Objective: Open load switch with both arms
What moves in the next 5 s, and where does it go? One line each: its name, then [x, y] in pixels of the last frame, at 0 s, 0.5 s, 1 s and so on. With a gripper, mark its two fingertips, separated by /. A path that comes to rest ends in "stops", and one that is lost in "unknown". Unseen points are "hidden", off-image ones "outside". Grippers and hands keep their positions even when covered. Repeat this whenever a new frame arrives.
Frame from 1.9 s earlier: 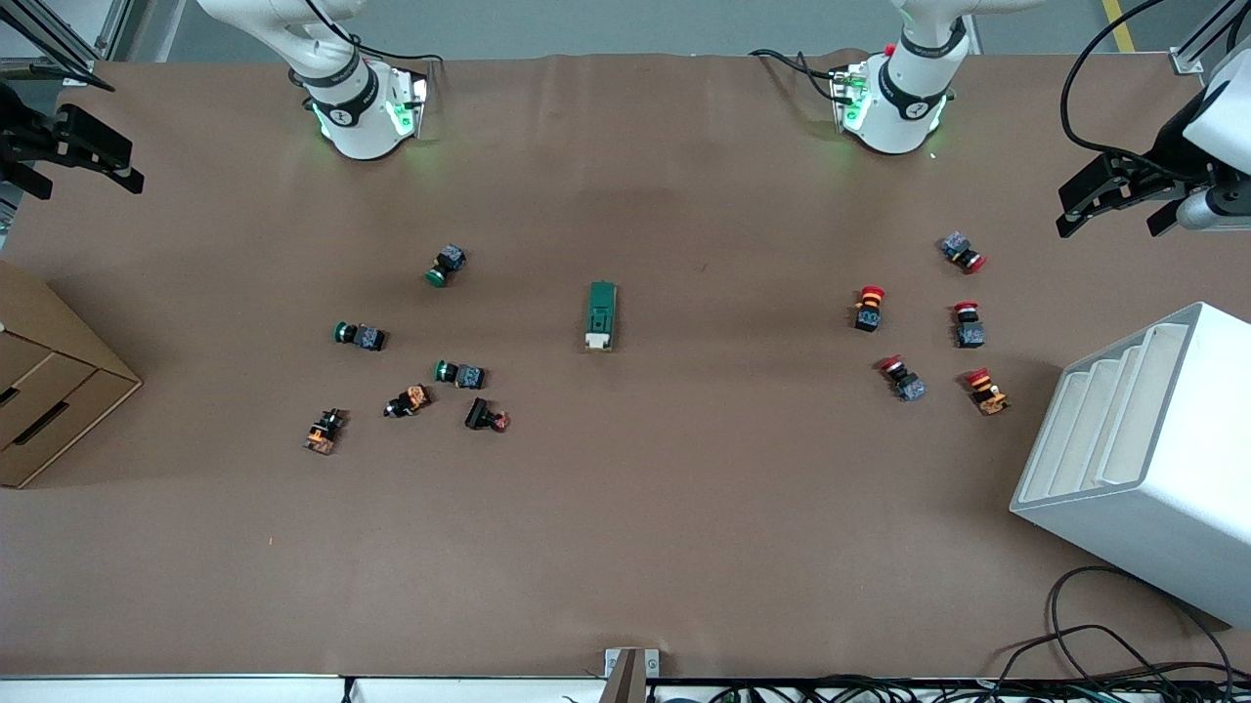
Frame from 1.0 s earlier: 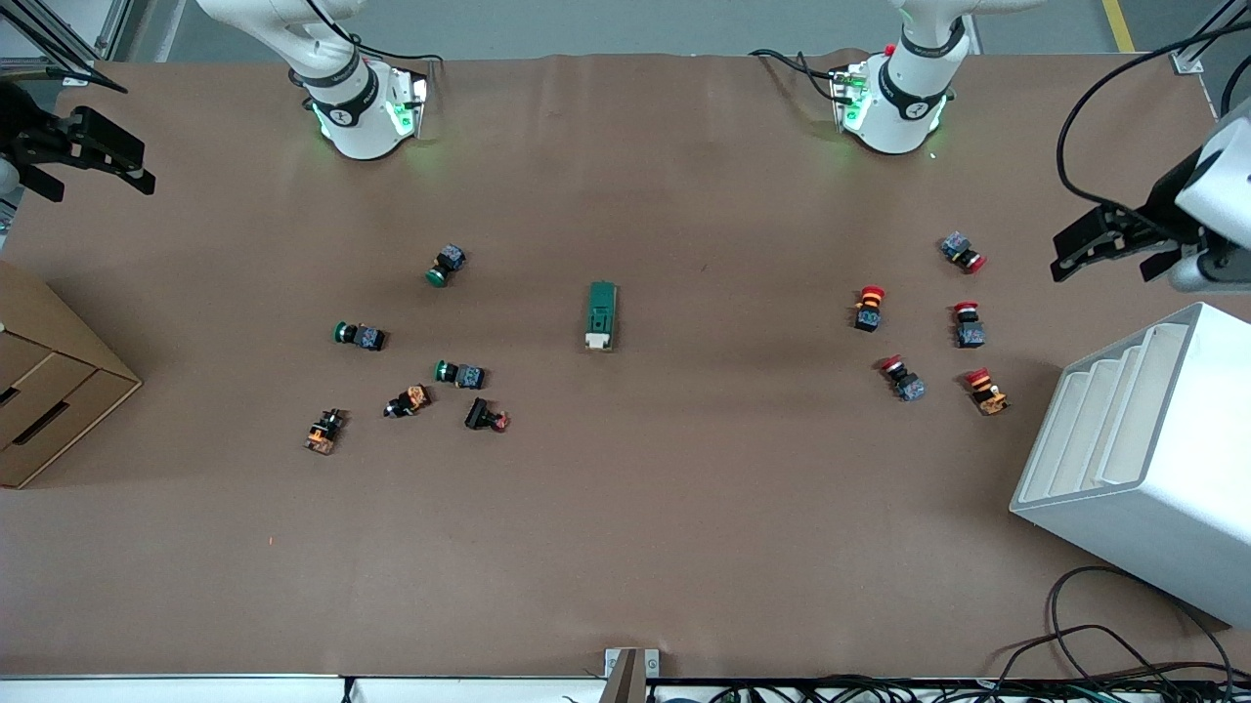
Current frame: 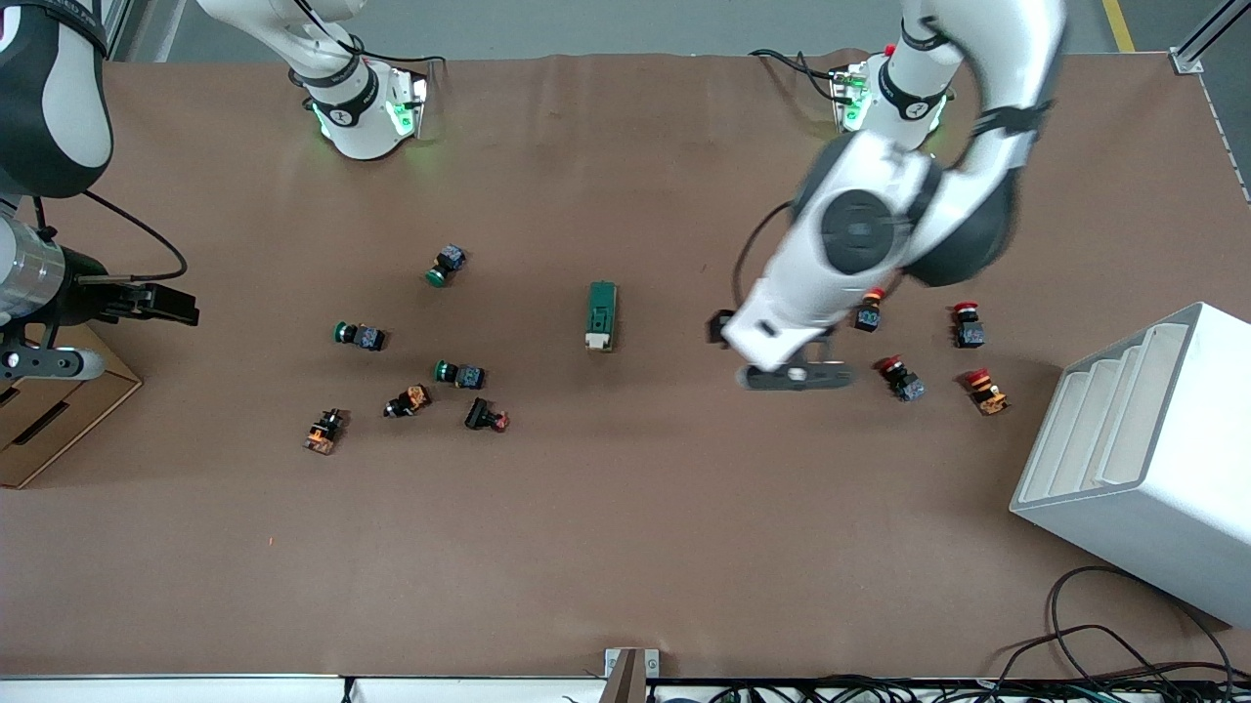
robot's left gripper: [726, 343]/[789, 342] [628, 337]/[683, 335] [572, 296]/[623, 289] [582, 285]/[629, 285] [589, 285]/[635, 292] stops
robot's right gripper: [120, 315]/[193, 318] [224, 272]/[280, 314] [348, 309]/[375, 366] [446, 336]/[458, 393] [544, 338]/[549, 392] [576, 332]/[579, 382] [594, 316]/[598, 365] [594, 296]/[600, 346] [593, 290]/[600, 340] [591, 275]/[600, 325] [594, 258]/[604, 308]

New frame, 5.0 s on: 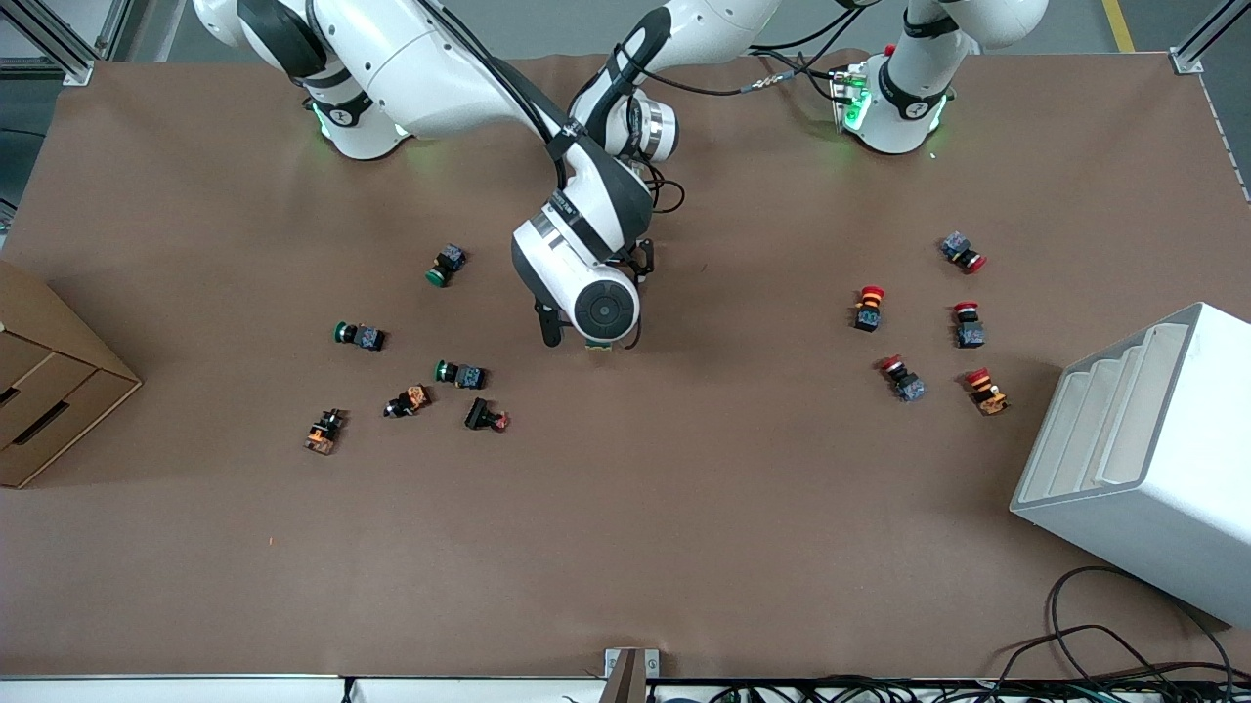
robot's left gripper: [587, 292]/[633, 296] [587, 292]/[633, 296] [587, 292]/[633, 296] [587, 292]/[633, 296] [586, 292]/[633, 295] [567, 271]/[615, 268] [573, 287]/[625, 276] [732, 387]/[782, 352] [913, 412]/[962, 365] [1061, 362]/[1125, 321] [1173, 278]/[1249, 256]
robot's right gripper: [594, 258]/[604, 309] [590, 252]/[601, 301] [589, 252]/[600, 300] [566, 273]/[585, 320] [450, 333]/[494, 373] [236, 382]/[302, 392] [65, 372]/[140, 363] [54, 329]/[133, 318] [39, 294]/[123, 282] [27, 244]/[114, 232] [2, 202]/[88, 194]

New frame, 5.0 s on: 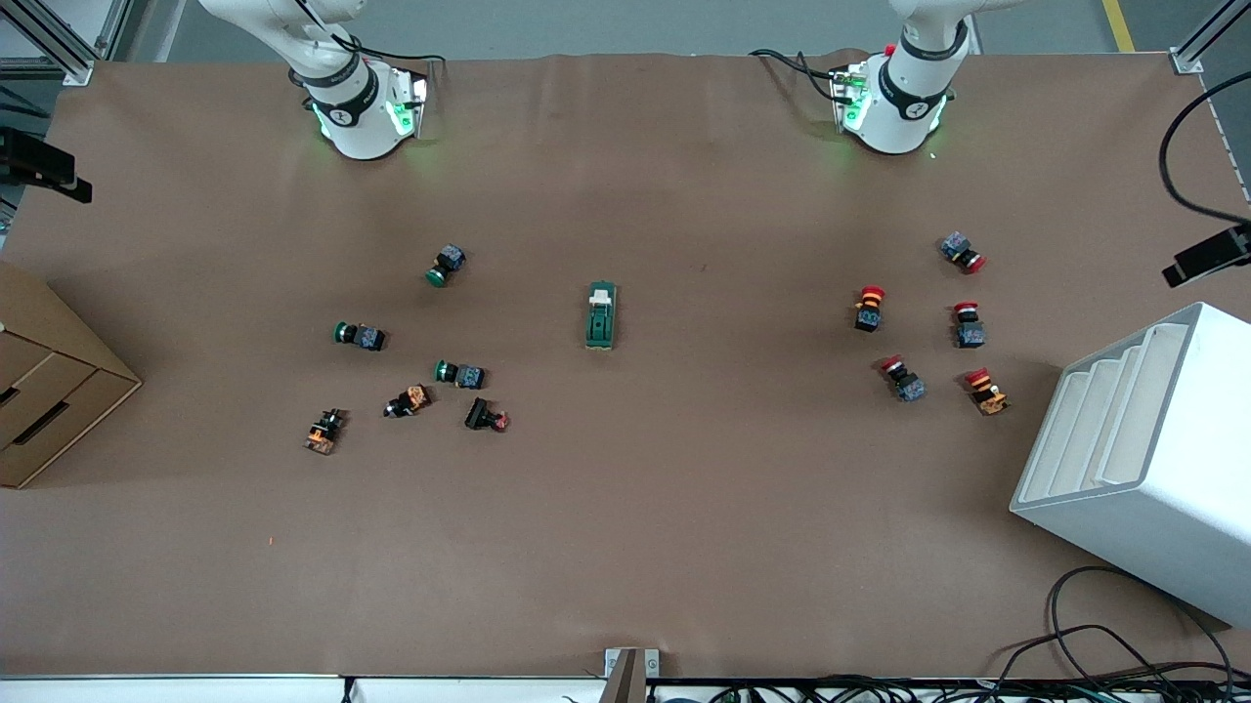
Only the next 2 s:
robot's left gripper: [1171, 280]/[1247, 257] [1142, 225]/[1225, 210] [1090, 201]/[1172, 188] [1081, 199]/[1165, 187] [1077, 200]/[1159, 191]
robot's right gripper: [2, 204]/[88, 195] [20, 194]/[105, 187] [24, 194]/[110, 189] [34, 180]/[117, 180] [36, 184]/[119, 181]

